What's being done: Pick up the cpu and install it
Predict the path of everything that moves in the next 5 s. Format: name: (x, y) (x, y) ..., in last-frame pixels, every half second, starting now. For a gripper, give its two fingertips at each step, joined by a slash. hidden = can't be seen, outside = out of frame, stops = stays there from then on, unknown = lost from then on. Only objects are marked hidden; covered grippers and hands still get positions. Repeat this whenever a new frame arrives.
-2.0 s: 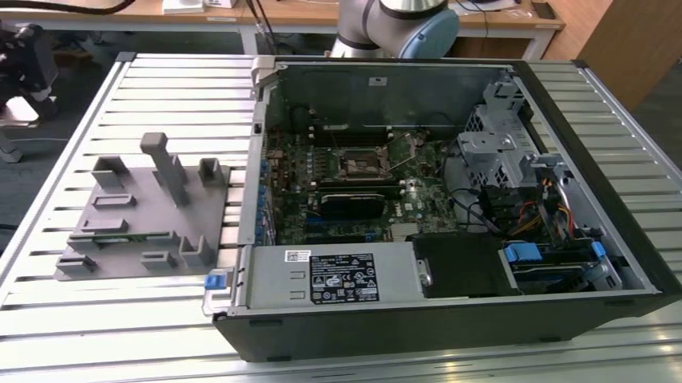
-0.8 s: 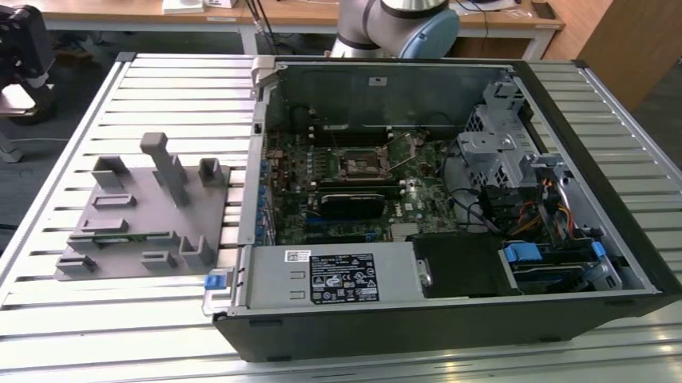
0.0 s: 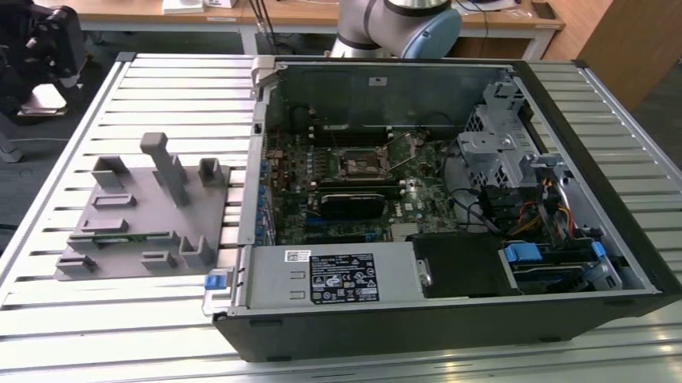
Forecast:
silver CPU chip: (42, 100) (59, 100) (77, 99) (95, 99) (112, 98) (129, 97) (146, 97) (163, 96) (186, 94) (207, 93) (224, 91)
gripper: (81, 107)/(39, 107) (97, 107)/(55, 106) (113, 107)/(71, 106) (129, 106)/(87, 105) (145, 106)/(104, 105) (160, 105)/(119, 104) (175, 105)/(134, 104) (189, 104)/(150, 103) (215, 103)/(176, 102) (232, 102)/(193, 101) (248, 99)/(210, 99)

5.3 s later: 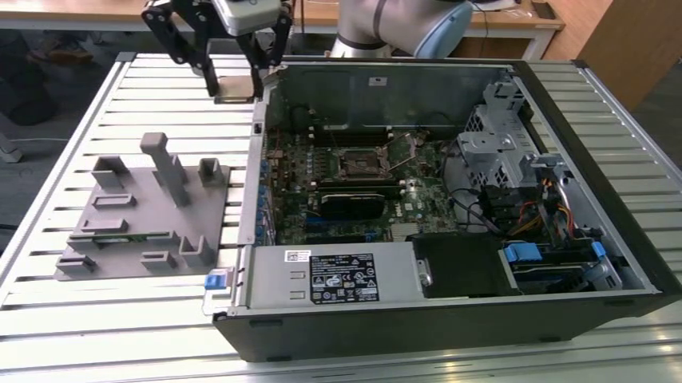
silver CPU chip: (234, 89) (252, 87) (270, 84) (288, 82) (305, 81) (323, 80) (341, 79) (358, 78) (373, 78) stops
gripper: (257, 97)/(220, 96) (274, 94)/(236, 93) (291, 92)/(254, 91) (307, 90)/(271, 89) (324, 89)/(289, 88) (341, 87)/(306, 87) (358, 87)/(324, 86) (375, 86)/(341, 85) (389, 85)/(355, 84) stops

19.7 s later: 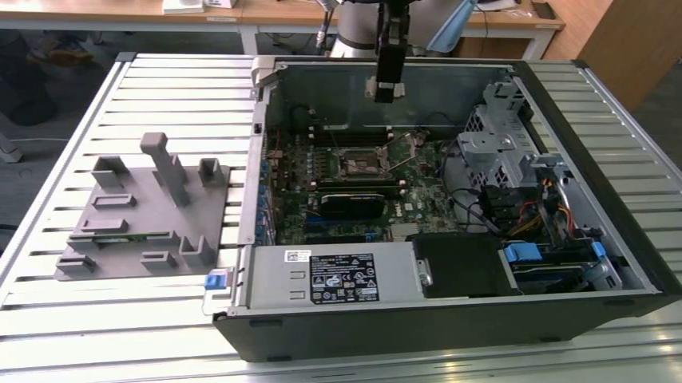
silver CPU chip: (385, 88) (384, 89) (384, 91) (383, 92) (382, 93) (380, 95) (377, 98) (375, 101) (374, 103) (373, 106) (372, 109)
gripper: (383, 105)/(384, 85) (384, 105)/(383, 85) (384, 107)/(381, 87) (383, 109)/(380, 88) (382, 111)/(379, 90) (380, 113)/(376, 92) (377, 114)/(374, 94) (375, 117)/(372, 97) (374, 120)/(371, 100) (373, 123)/(370, 103) (373, 125)/(370, 106)

